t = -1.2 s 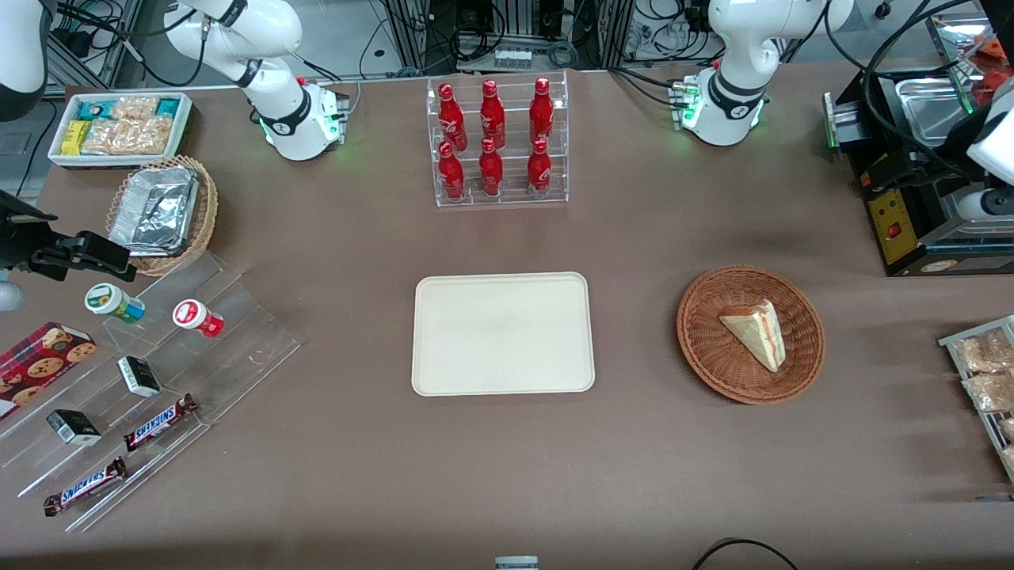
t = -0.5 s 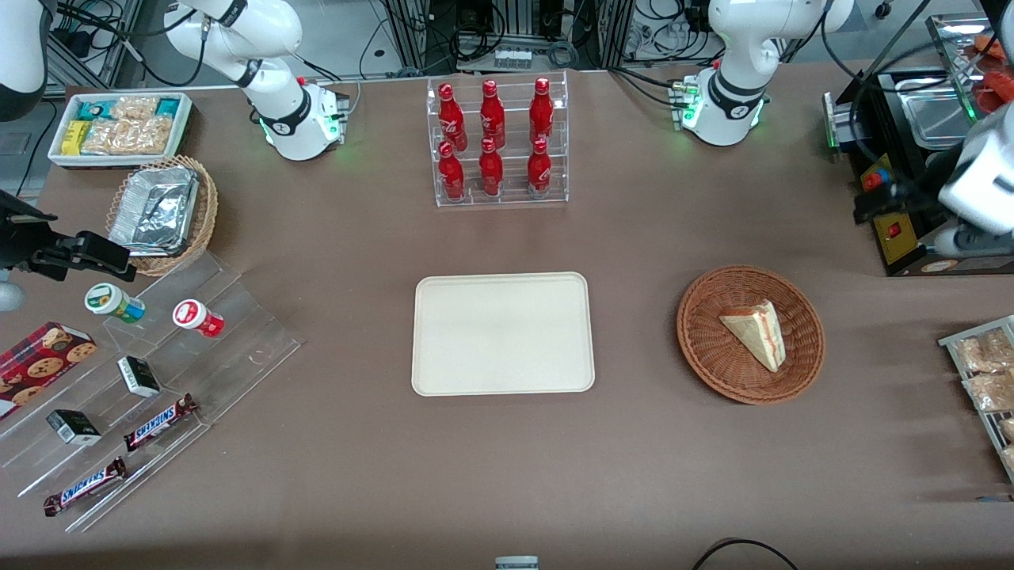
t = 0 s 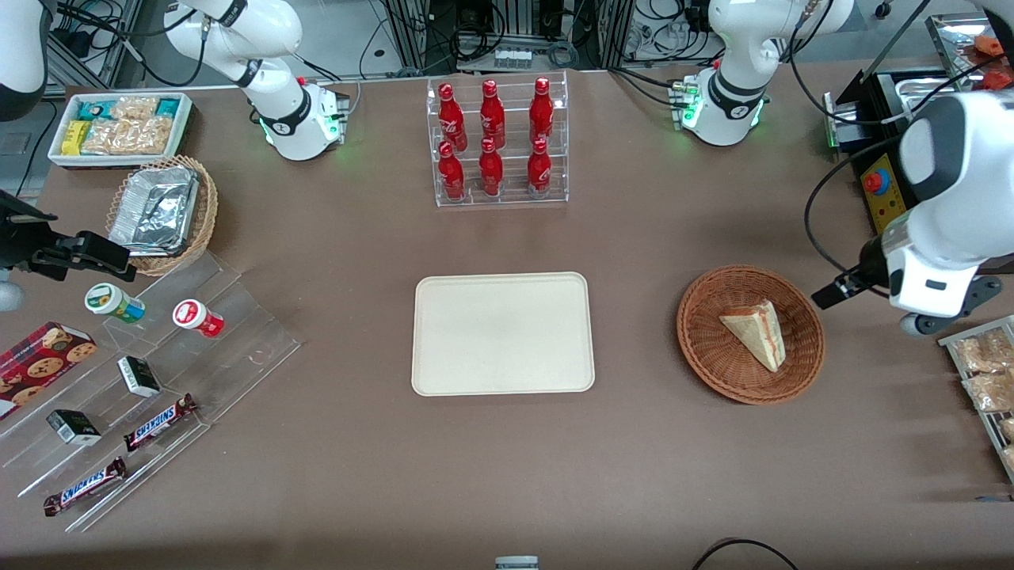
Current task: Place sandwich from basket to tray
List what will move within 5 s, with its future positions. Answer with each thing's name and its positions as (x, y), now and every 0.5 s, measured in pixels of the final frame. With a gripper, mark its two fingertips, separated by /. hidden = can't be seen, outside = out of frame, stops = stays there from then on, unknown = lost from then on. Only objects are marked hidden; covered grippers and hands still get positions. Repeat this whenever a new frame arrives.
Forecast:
triangular sandwich: (759, 331) (759, 331) (759, 331) (759, 331) (758, 332) (752, 331) (720, 314) (645, 298) (549, 304) (509, 310) (502, 317)
gripper: (818, 301)/(861, 273) (790, 320)/(816, 286) (766, 319)/(791, 288) (753, 320)/(777, 290) (745, 331)/(767, 303) (743, 329)/(753, 318) (734, 304)/(740, 299) (621, 259)/(629, 256) (527, 280)/(535, 278) (496, 297)/(503, 295) (493, 303)/(502, 302)

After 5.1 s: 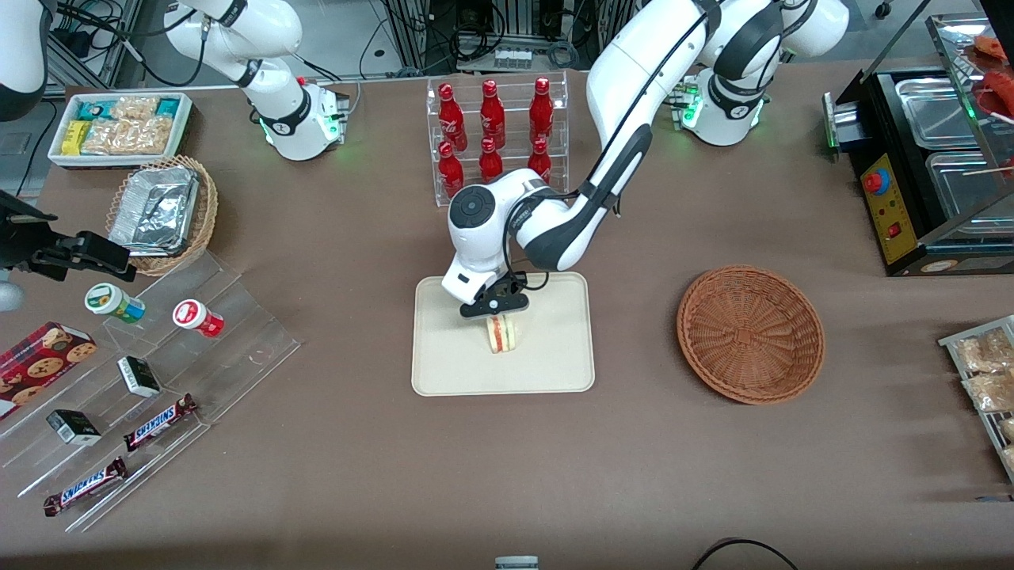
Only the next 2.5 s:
gripper: (491, 304)/(503, 302) (479, 302)/(520, 292) (543, 298)/(588, 275) (664, 295)/(716, 267) (768, 261)/(828, 246) (844, 205)/(906, 206)

